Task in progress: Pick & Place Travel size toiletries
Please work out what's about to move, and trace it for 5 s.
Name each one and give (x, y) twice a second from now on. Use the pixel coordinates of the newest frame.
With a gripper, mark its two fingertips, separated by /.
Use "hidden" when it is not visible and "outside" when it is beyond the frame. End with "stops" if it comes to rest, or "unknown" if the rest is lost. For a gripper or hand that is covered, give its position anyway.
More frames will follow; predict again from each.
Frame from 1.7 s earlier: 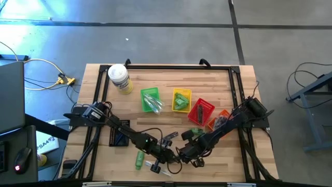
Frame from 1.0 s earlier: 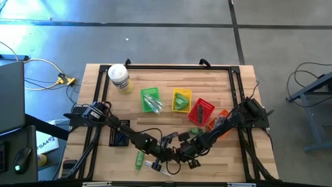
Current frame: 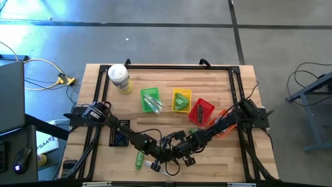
dark wrapped toiletry packet: hidden (172, 153) (172, 154) (173, 153) (177, 149) (184, 133) (188, 115) (189, 109) hidden hidden hidden
robot's left gripper: (165, 154)/(165, 154) (167, 154)/(167, 154) (166, 151)/(165, 152) (165, 151)/(165, 152) (163, 151)/(163, 151) (163, 151)/(163, 151) (163, 150)/(162, 151) (163, 150)/(162, 151) (163, 151)/(163, 151) (163, 150)/(163, 151) (161, 146)/(161, 146)
robot's right gripper: (180, 152)/(180, 151) (181, 151)/(181, 151) (183, 149)/(183, 149) (181, 148)/(181, 148) (186, 139)/(186, 139) (194, 121)/(194, 121) (202, 106)/(202, 106) (202, 105)/(202, 105) (200, 107)/(200, 107) (201, 112)/(201, 112) (201, 119)/(200, 111)

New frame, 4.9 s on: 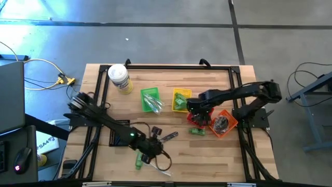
robot's left gripper: (162, 146)/(162, 147) (146, 134)/(146, 134) (135, 125)/(135, 125) (133, 116)/(133, 116) stops
robot's right gripper: (203, 118)/(202, 110) (203, 112)/(203, 107) (209, 122)/(208, 121) (203, 124)/(203, 123) (203, 124)/(203, 124) (205, 118)/(205, 117) (204, 115)/(204, 115) (204, 113)/(204, 113) (205, 121)/(205, 121) (204, 120)/(204, 119) (204, 116)/(204, 116)

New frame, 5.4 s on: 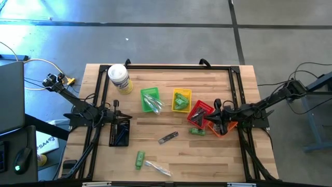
robot's right gripper: (204, 118)/(204, 117) (204, 118)/(204, 118) (203, 113)/(203, 113) (204, 104)/(204, 104) (205, 122)/(205, 121) (205, 121)/(205, 121) (177, 134)/(177, 133) (162, 155)/(162, 151) (156, 160)/(157, 150) (156, 161)/(157, 151) (156, 168)/(157, 158)

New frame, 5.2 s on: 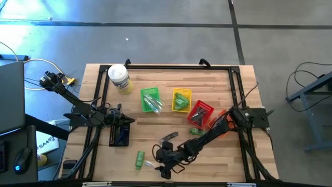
toothbrush in clear wrapper: (158, 168) (158, 168) (159, 167) (156, 146) (154, 103) (155, 95) stops
robot's right gripper: (155, 169)/(156, 159) (152, 171)/(153, 161) (154, 162)/(154, 161) (150, 142)/(150, 141) (146, 95)/(146, 94) (149, 94)/(149, 93) (150, 94)/(151, 94) (147, 99)/(152, 94) (147, 95)/(151, 89) (167, 107)/(167, 101) (197, 116)/(197, 116)

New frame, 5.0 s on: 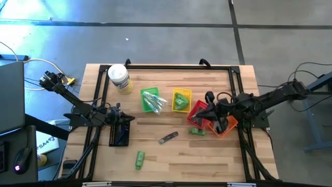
robot's left gripper: (135, 119)/(135, 119) (136, 122)/(136, 122) (142, 131)/(142, 131) (141, 149)/(141, 151) (132, 153)/(139, 160) (136, 155)/(143, 162) (137, 156)/(145, 161) (138, 156)/(142, 159) (147, 153)/(149, 156) (166, 109)/(167, 114) (182, 85)/(180, 89)
robot's right gripper: (197, 116)/(197, 116) (199, 131)/(199, 131) (201, 135)/(201, 135) stops

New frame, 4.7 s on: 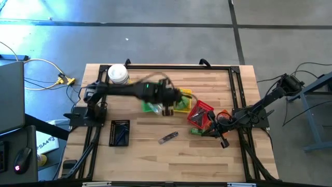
robot's left gripper: (172, 95)/(172, 99) (181, 87)/(178, 90) (187, 99)/(184, 99) (186, 101)/(182, 101) (187, 98)/(180, 99) (185, 89)/(177, 92) (162, 105)/(161, 106) (165, 134)/(165, 134) (161, 136)/(161, 138) (161, 135)/(161, 145) (162, 136)/(162, 146)
robot's right gripper: (202, 135)/(202, 135) (201, 134)/(201, 134) (200, 132)/(200, 132) (200, 130)/(200, 130) (200, 131)/(200, 131) (200, 131)/(200, 131) (199, 132)/(199, 132) (194, 130)/(194, 130) (181, 134)/(181, 134) (177, 131)/(177, 131) (175, 130)/(175, 130)

